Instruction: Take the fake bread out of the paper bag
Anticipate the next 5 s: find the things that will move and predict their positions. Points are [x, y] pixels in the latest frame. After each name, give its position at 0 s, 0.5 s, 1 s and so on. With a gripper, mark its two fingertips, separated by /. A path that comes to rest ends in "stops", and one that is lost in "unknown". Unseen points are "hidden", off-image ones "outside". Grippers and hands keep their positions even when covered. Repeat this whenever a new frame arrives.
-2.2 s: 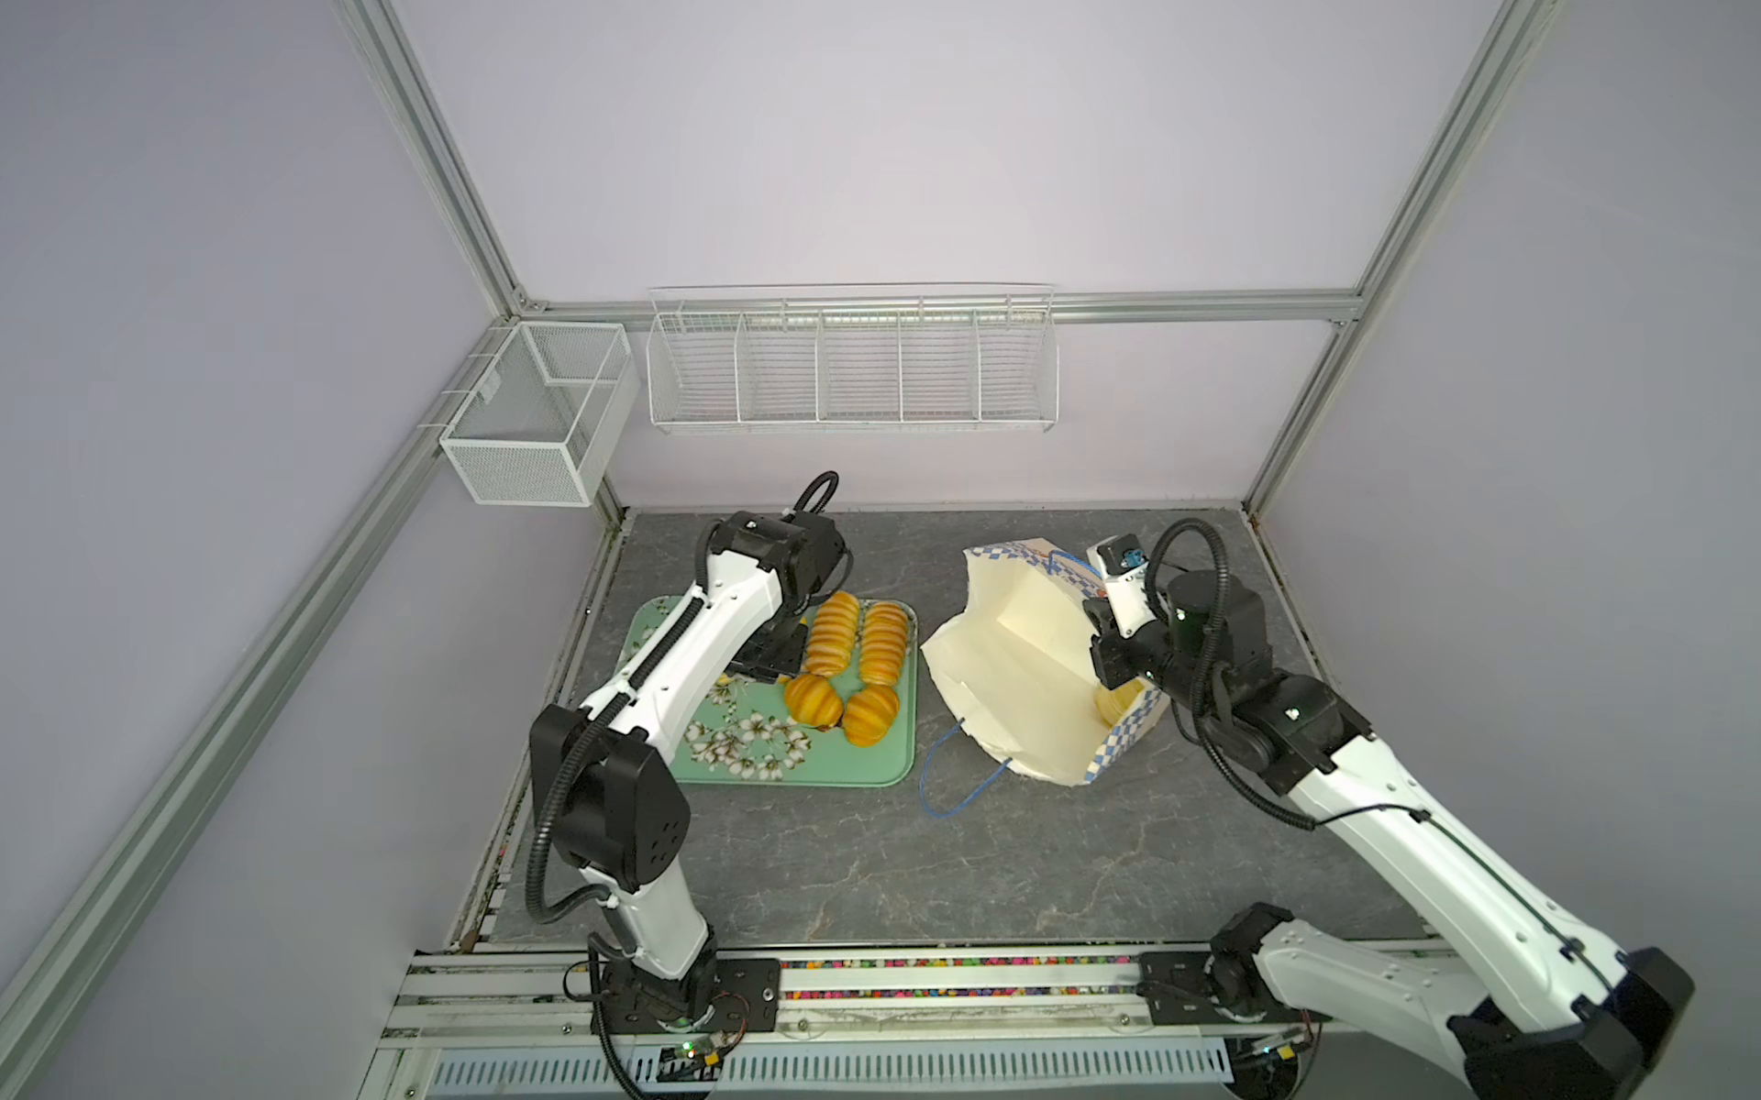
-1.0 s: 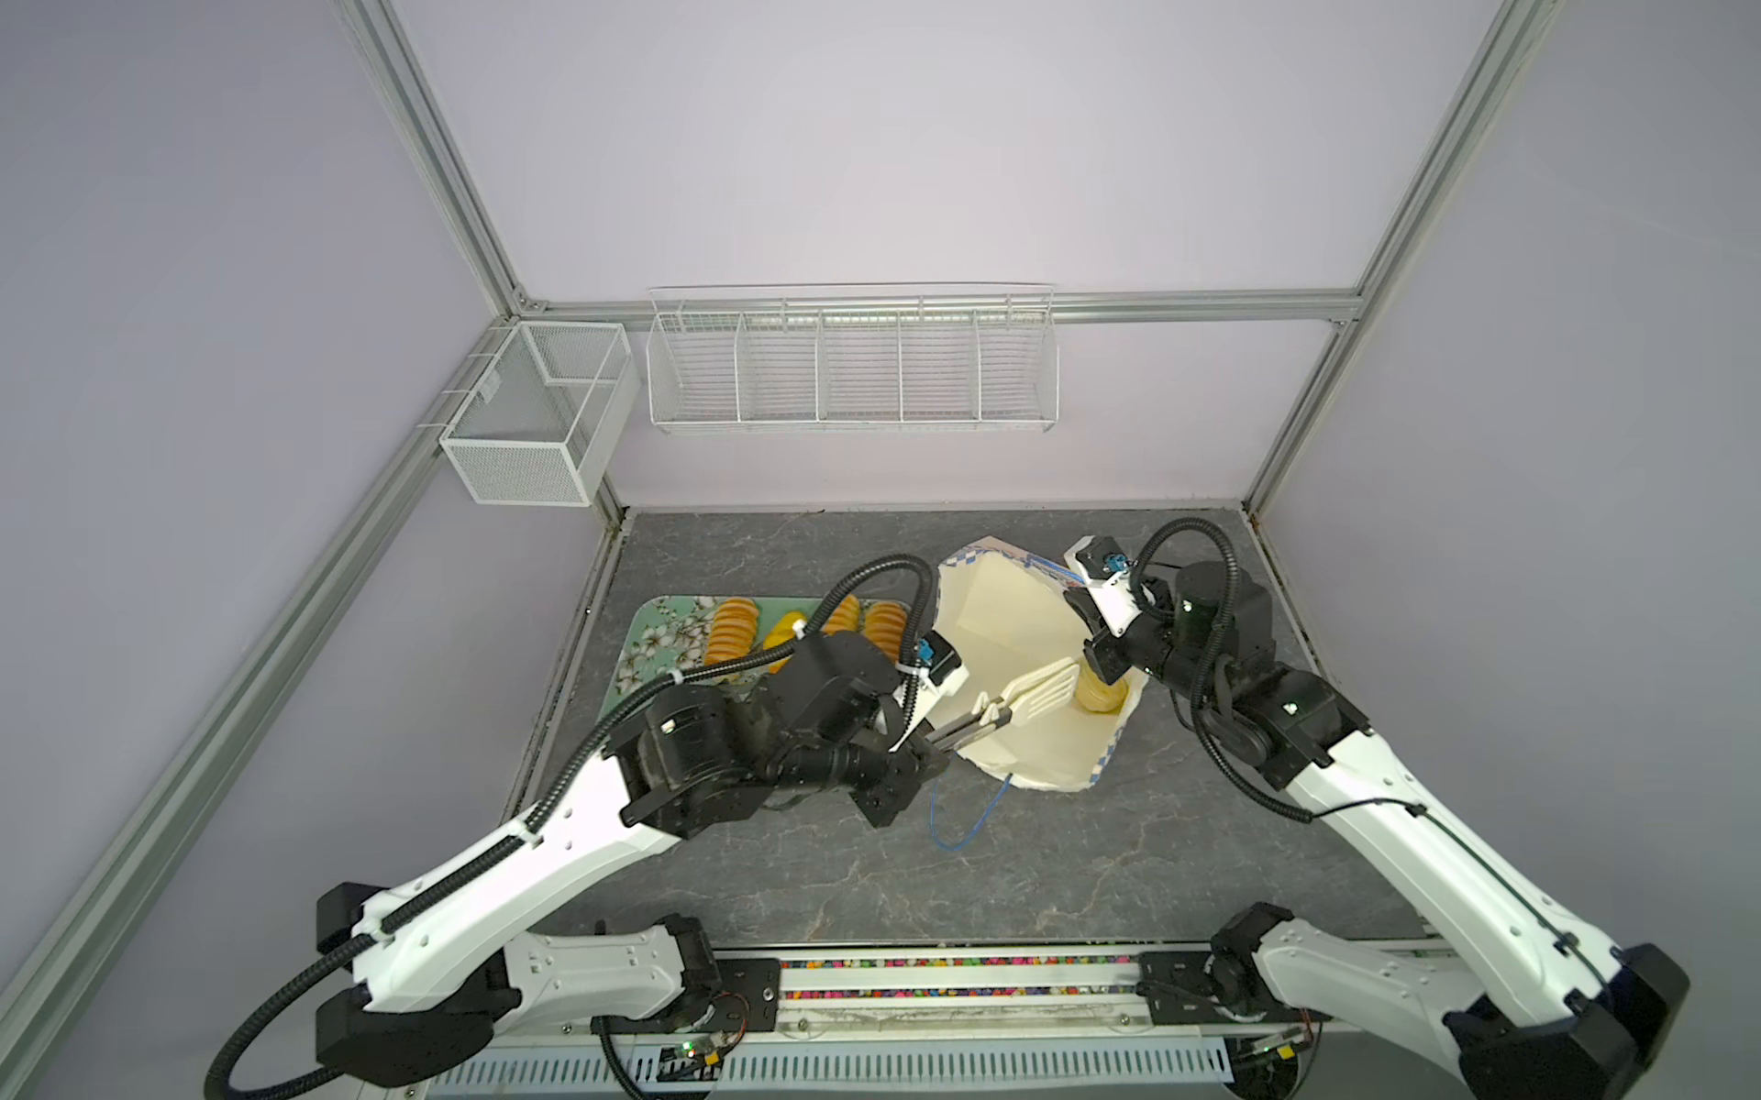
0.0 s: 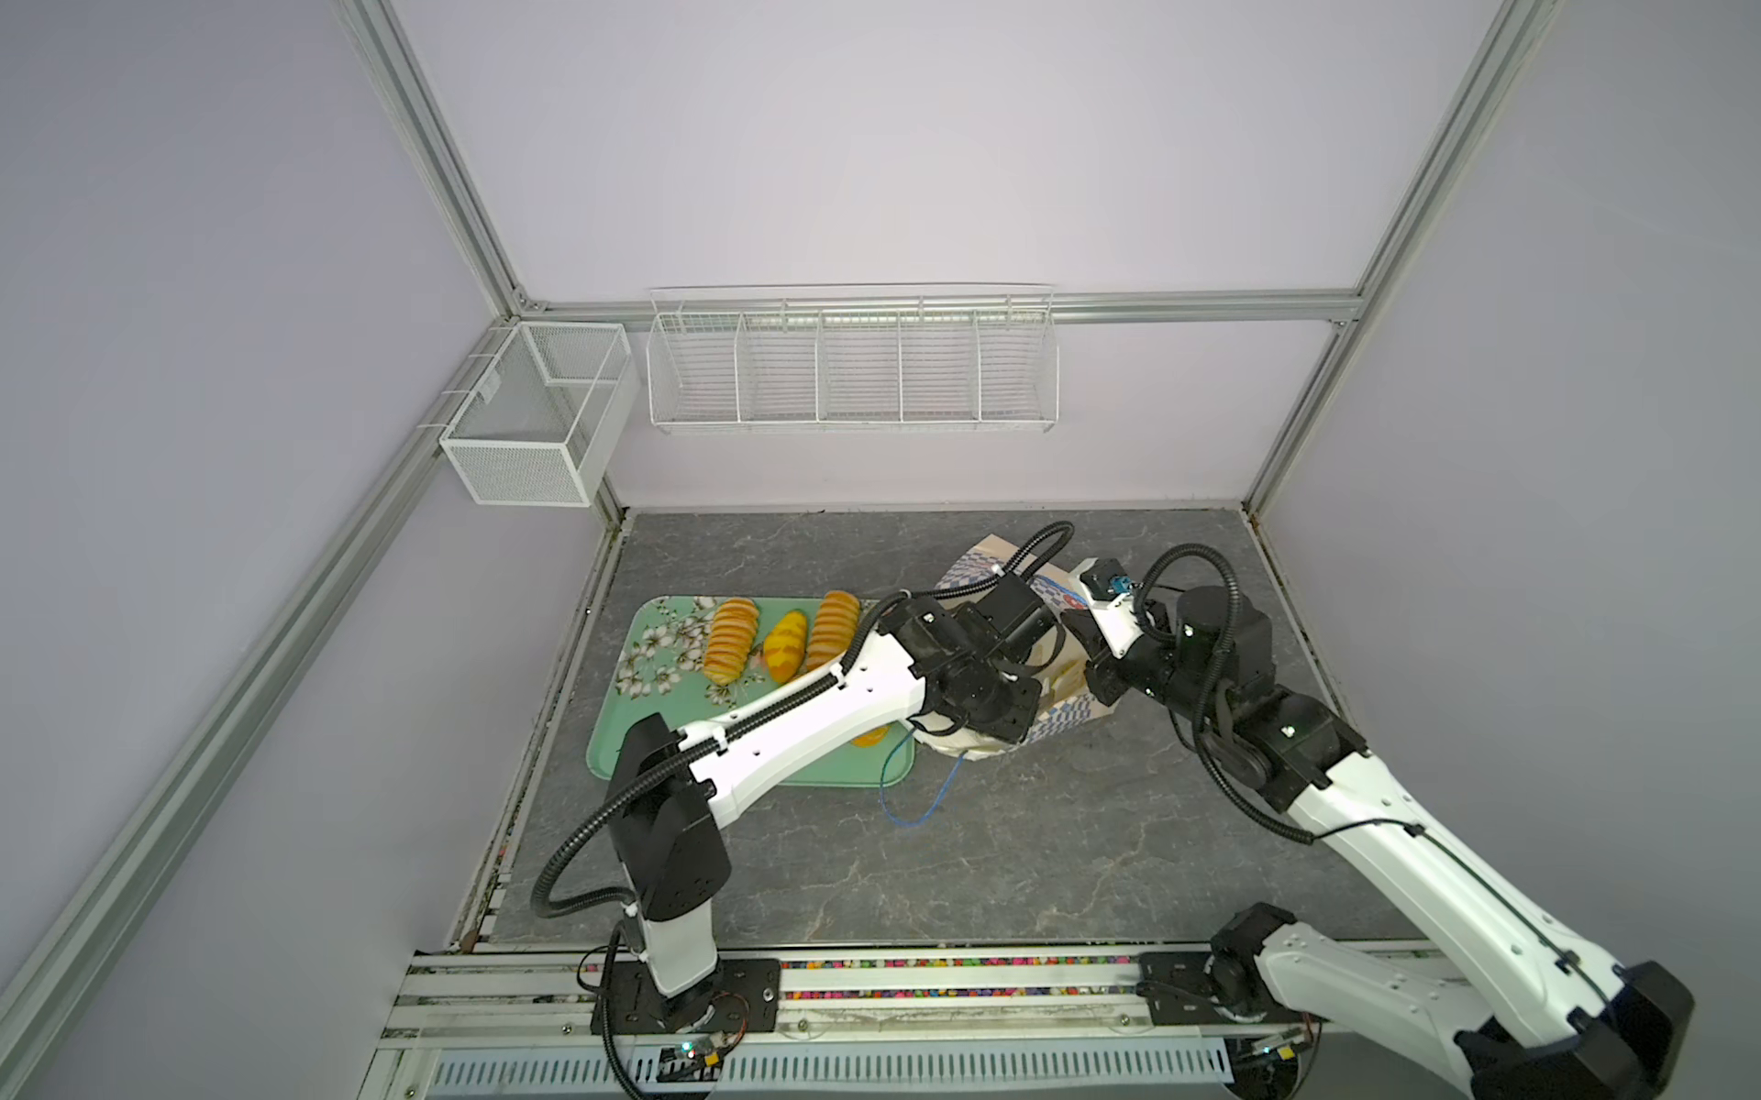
checkered paper bag: [1018, 649] [1030, 674] [1042, 669] [1039, 651] [1041, 651] [1054, 660] [1055, 651] [1056, 626] [1049, 592] [1054, 608] [1051, 608]
round fake bread roll: [1065, 676] [1079, 694] [1081, 696] hidden [1052, 669] [1046, 641] [989, 623] [886, 613] hidden hidden hidden
metal tongs with white tips: hidden [1037, 702] [1045, 702] [1029, 694] [1013, 685] [996, 676] [936, 670] [839, 674] hidden hidden hidden
left gripper: [1013, 685]/[1024, 709] [1029, 691]/[1037, 716] [1040, 691]/[1048, 716] [1034, 684]/[1042, 706] [1010, 680]/[1019, 701] [971, 685]/[982, 701] [902, 682]/[914, 700] [784, 687]/[802, 700] [714, 682]/[737, 690] stops
right gripper: [1065, 611]/[1073, 616] [1060, 596]/[1068, 602] [1063, 595]/[1071, 600] [1065, 597]/[1074, 602] [1071, 597]/[1079, 602] [1084, 597]/[1092, 602] [1091, 586]/[1099, 591] [1099, 560]/[1106, 566] [1112, 516]/[1117, 524] [1121, 516]/[1130, 532] [1127, 503]/[1141, 531]

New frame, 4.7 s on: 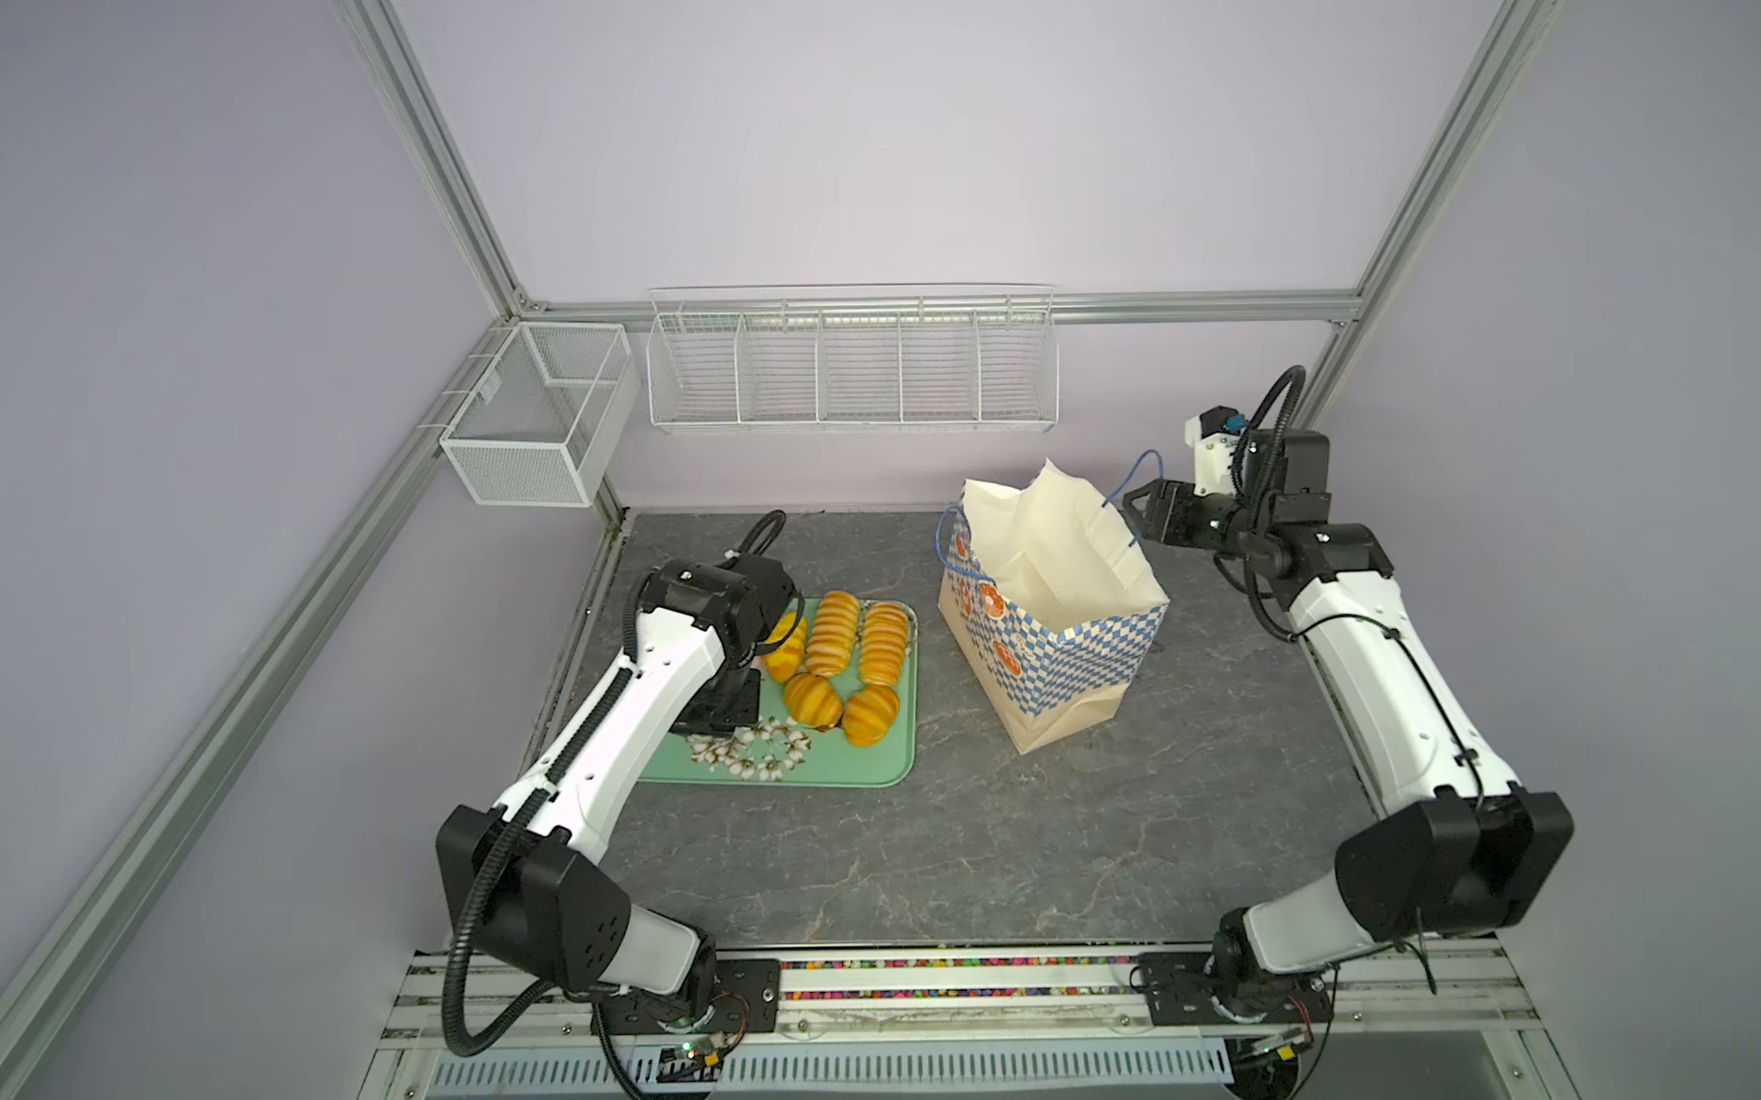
left gripper: [713, 685]/[738, 690] [714, 691]/[739, 697] [715, 698]/[740, 703] [725, 668]/[749, 673] [729, 648]/[754, 654] [721, 654]/[743, 659] [716, 695]/[733, 708] [718, 704]/[734, 717] [718, 716]/[735, 730] stops
right gripper: [1123, 498]/[1136, 525] [1130, 507]/[1144, 534] [1138, 516]/[1152, 543] [1144, 517]/[1158, 544] [1151, 521]/[1165, 548] [1151, 549]/[1167, 578] [1138, 613]/[1155, 643] [1144, 624]/[1160, 654] [1149, 631]/[1166, 662] stops

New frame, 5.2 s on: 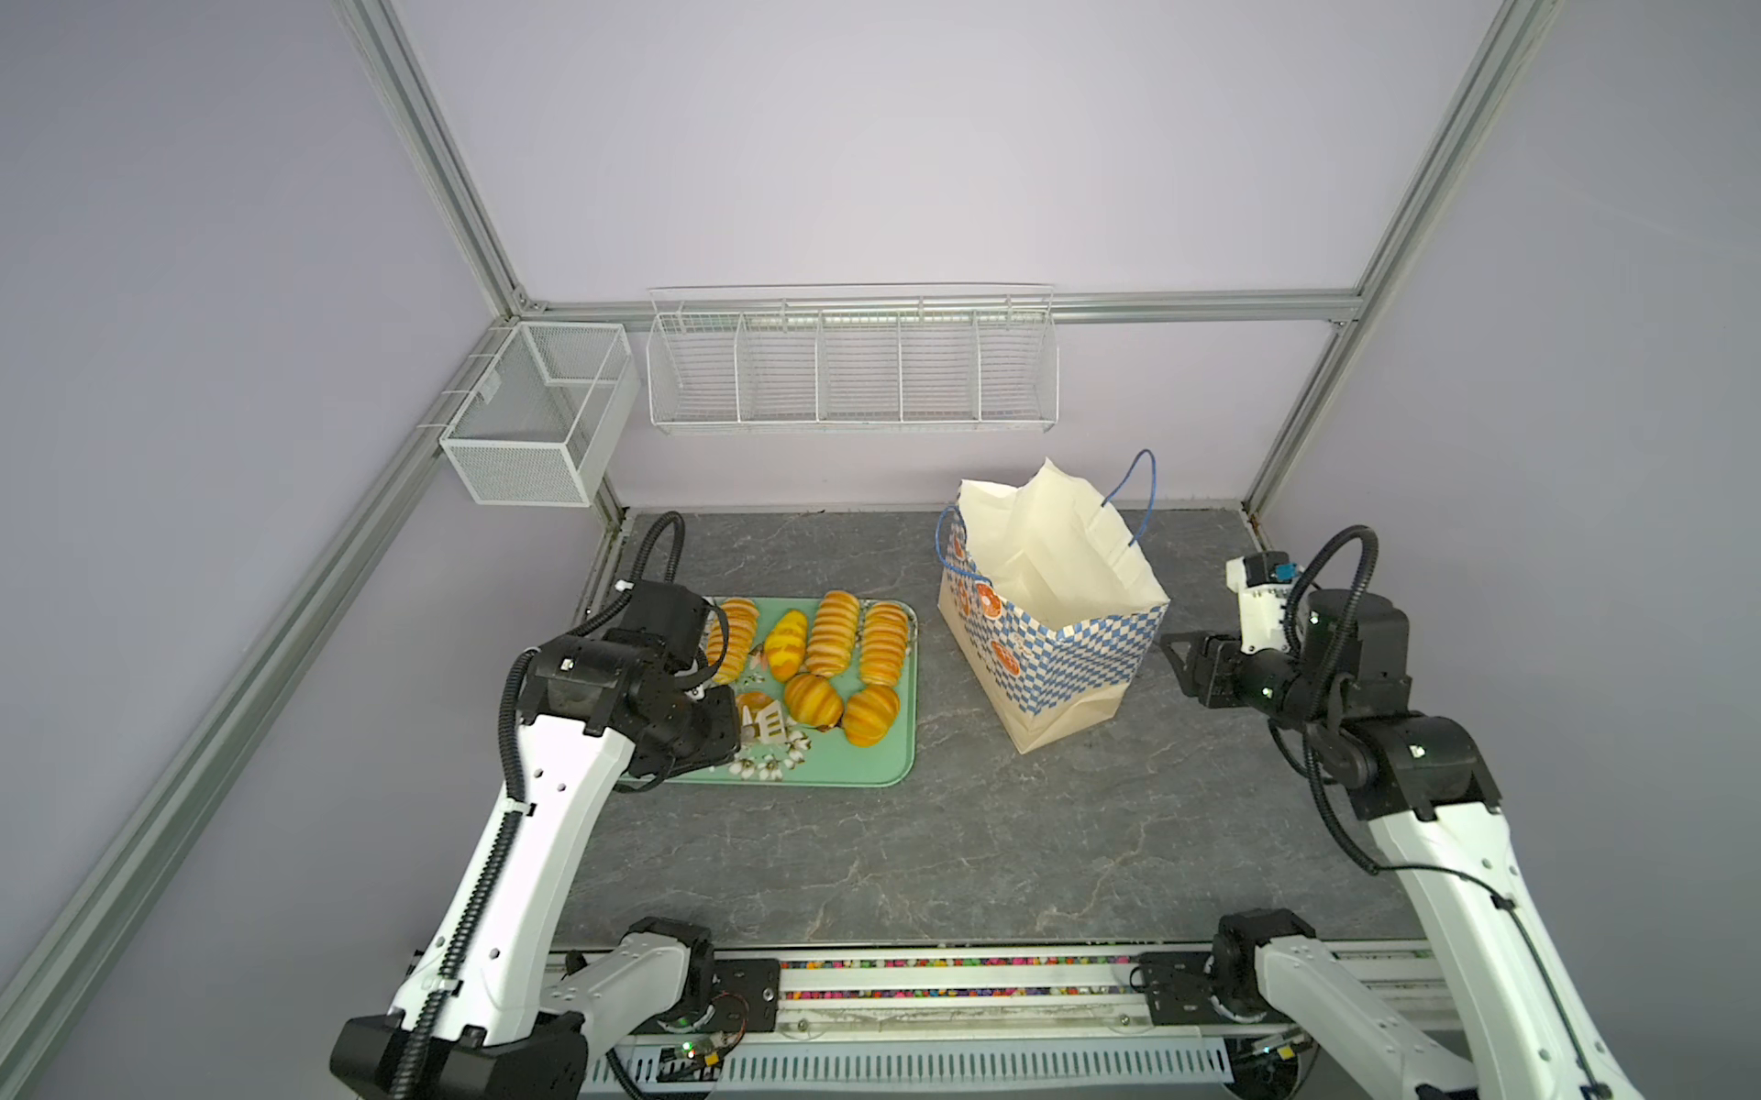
checkered paper bag: [1051, 608] [1051, 608] [1051, 608] [1051, 608] [1063, 601] [1087, 597] stops
metal tongs with white tips: [746, 726] [814, 735] [883, 744] [926, 745] [959, 746] [993, 770] stops
left gripper: [713, 720]/[729, 734] [786, 733]/[801, 748] [859, 746]/[874, 762] [904, 752]/[919, 767] [940, 754]/[958, 767] [957, 756]/[1001, 795] [942, 738]/[981, 810] [815, 614]/[849, 626] [715, 621]/[746, 608] [690, 661]/[722, 651] [684, 670]/[716, 661]
right gripper: [1158, 641]/[1175, 671] [1179, 673]/[1188, 708] [1200, 705]/[1200, 744] [1215, 718]/[1205, 759] [1217, 709]/[1205, 749] [1216, 693]/[1202, 734] [1224, 683]/[1210, 727] [1217, 676]/[1201, 716] [1197, 671]/[1184, 710] [1181, 663]/[1172, 704] [1169, 659]/[1161, 700]

